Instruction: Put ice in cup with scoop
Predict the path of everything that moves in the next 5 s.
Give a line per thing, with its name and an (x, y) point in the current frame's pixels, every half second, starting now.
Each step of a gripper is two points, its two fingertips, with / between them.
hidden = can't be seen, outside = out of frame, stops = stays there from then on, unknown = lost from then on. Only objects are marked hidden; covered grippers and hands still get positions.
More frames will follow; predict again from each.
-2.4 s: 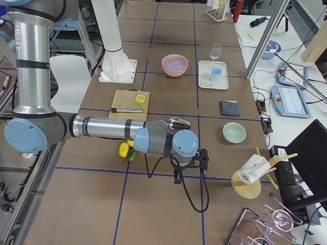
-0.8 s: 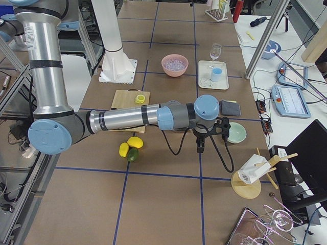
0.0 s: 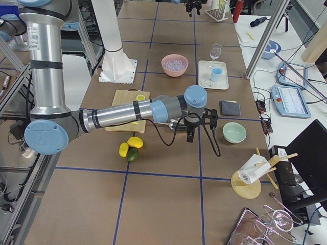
metal scoop: (177, 124) (177, 124) (177, 124) (177, 124) (177, 124) (177, 124) (177, 124) (180, 118) (183, 113) (190, 102) (200, 85)
robot's left gripper: (198, 15)/(191, 17) (198, 18)/(190, 20) (198, 21)/(190, 24) (198, 21)/(190, 24) (198, 21)/(190, 24) (198, 21)/(190, 24) (198, 21)/(190, 24) (198, 21)/(190, 24) (198, 22)/(189, 24) (192, 31)/(183, 32) (190, 33)/(181, 34)
robot's right gripper: (191, 123)/(189, 139) (179, 114)/(175, 127) (164, 115)/(161, 127) (161, 115)/(159, 127) (163, 118)/(161, 129) (161, 119)/(159, 129) (161, 122)/(159, 127) (160, 123)/(160, 125) (164, 117)/(163, 119) (171, 101)/(171, 103) (184, 82)/(184, 84)

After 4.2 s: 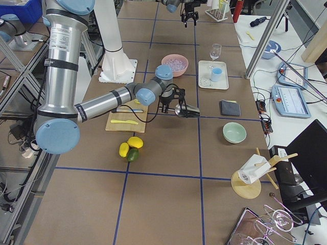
metal scoop: (184, 111) (195, 94) (206, 77) (205, 72) (201, 72) (196, 70) (190, 69) (184, 67) (182, 66) (180, 64) (178, 66)
robot's left gripper: (195, 26)/(186, 28) (191, 33)/(181, 34) (190, 33)/(181, 34) (191, 33)/(182, 33) (190, 34)/(180, 34) (185, 40)/(175, 40) (184, 49)/(174, 50) (182, 54)/(171, 56) (180, 57)/(169, 58) (178, 58)/(168, 59) (178, 60)/(168, 60)
robot's right gripper: (167, 110)/(167, 113) (177, 90)/(177, 93) (189, 78)/(189, 80) (192, 77)/(193, 80) (187, 79)/(189, 81) (180, 79)/(182, 81) (176, 78)/(178, 79) (173, 76)/(175, 77) (174, 73)/(176, 74) (173, 73)/(175, 74) (170, 74)/(173, 75)

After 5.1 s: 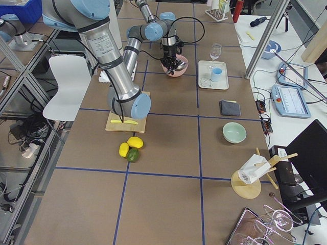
robot's right gripper: (170, 74)/(173, 75) (168, 72)/(171, 72) (172, 68)/(176, 68) (174, 67)/(178, 66) stops

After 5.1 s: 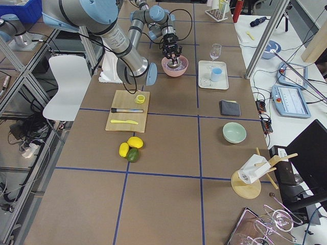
metal scoop: (174, 62) (174, 63) (174, 63) (174, 64) (174, 65) (174, 66) (175, 68) (176, 69) (176, 68) stops
robot's right gripper: (174, 65)/(177, 64) (174, 67)/(177, 66) (174, 67)/(177, 67) (175, 68)/(177, 67) (174, 69)/(177, 68) (175, 72)/(178, 71) (177, 78)/(180, 77) (177, 82)/(180, 81) (177, 84)/(180, 84) (178, 82)/(181, 82) (177, 78)/(179, 78)

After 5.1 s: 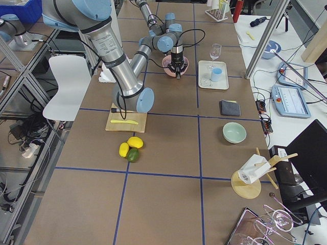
metal scoop: (177, 66) (183, 67) (188, 67) (194, 67) (200, 66) (205, 65) (208, 67) (209, 68) (211, 70) (213, 71) (214, 71)
robot's left gripper: (178, 58)/(168, 59) (178, 58)/(168, 59) (181, 55)/(170, 57) (190, 41)/(180, 44) (196, 32)/(187, 36) (196, 30)/(188, 34) (198, 25)/(191, 30) (199, 23)/(192, 28) stops
robot's right gripper: (177, 77)/(180, 77) (181, 76)/(184, 76) (187, 79)/(190, 79) (189, 81)/(193, 81) (190, 82)/(193, 82) (196, 77)/(198, 78) (201, 74)/(203, 75) (202, 77)/(205, 78) (202, 79)/(205, 80) (204, 81)/(207, 82) (207, 81)/(209, 81)

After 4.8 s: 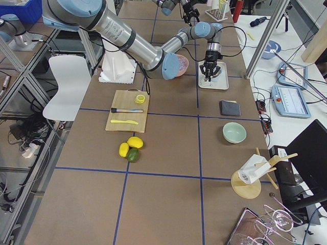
metal scoop: (214, 71) (214, 71) (215, 69) (216, 68) (217, 66) (216, 67) (216, 68) (215, 68) (215, 72) (215, 77) (215, 82)
robot's right gripper: (206, 82)/(209, 82) (208, 81)/(211, 81) (209, 79)/(213, 79) (211, 76)/(214, 76) (212, 76)/(215, 76) (213, 76)/(216, 76) (214, 74)/(217, 74) (213, 75)/(216, 75) (208, 83)/(211, 83) (203, 91)/(206, 92) (200, 94)/(203, 95)

